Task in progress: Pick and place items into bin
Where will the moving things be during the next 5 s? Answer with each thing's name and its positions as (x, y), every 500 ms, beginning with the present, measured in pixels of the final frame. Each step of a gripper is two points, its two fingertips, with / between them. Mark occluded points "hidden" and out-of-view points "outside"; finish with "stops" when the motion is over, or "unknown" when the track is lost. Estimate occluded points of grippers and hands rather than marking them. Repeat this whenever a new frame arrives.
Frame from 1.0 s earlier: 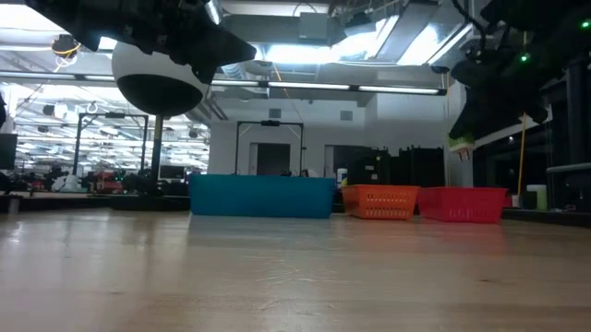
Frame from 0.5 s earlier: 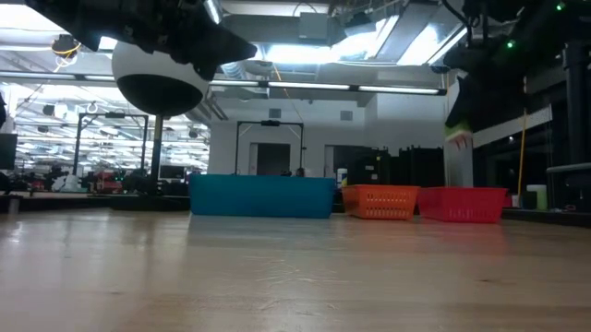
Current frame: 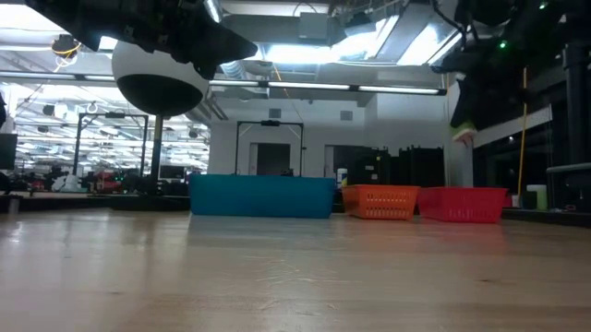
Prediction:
small green and cream toy food: (464, 133) (460, 161) (464, 179) (467, 190) (465, 196) hidden hidden hidden hidden hidden hidden
robot's left gripper: (256, 51)/(255, 51) (256, 51)/(255, 51) (256, 51)/(255, 51) (256, 51)/(255, 51) (256, 51)/(255, 51) (255, 54)/(255, 54) (256, 66)/(256, 66) (243, 74)/(243, 74) (203, 70)/(203, 70) (174, 59)/(174, 59) (161, 54)/(161, 54)
robot's right gripper: (456, 128)/(464, 131) (450, 157)/(458, 158) (454, 177)/(462, 176) (457, 191)/(465, 188) (455, 192)/(467, 189) (446, 163)/(447, 163) (430, 124)/(430, 124) (409, 130)/(409, 130) (392, 86)/(392, 86) (390, 81)/(390, 81) (391, 89)/(391, 89)

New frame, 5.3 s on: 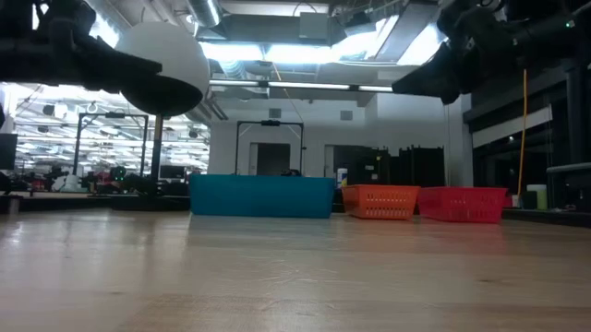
robot's left gripper: (161, 70)/(161, 70) (164, 88)/(164, 88) (165, 91)/(165, 91) stops
robot's right gripper: (392, 92)/(392, 92) (394, 93)/(394, 93) (425, 103)/(425, 103) (447, 111)/(447, 111) (450, 109)/(450, 109) (452, 108)/(452, 108) (474, 90)/(474, 90) (513, 56)/(513, 56) stops

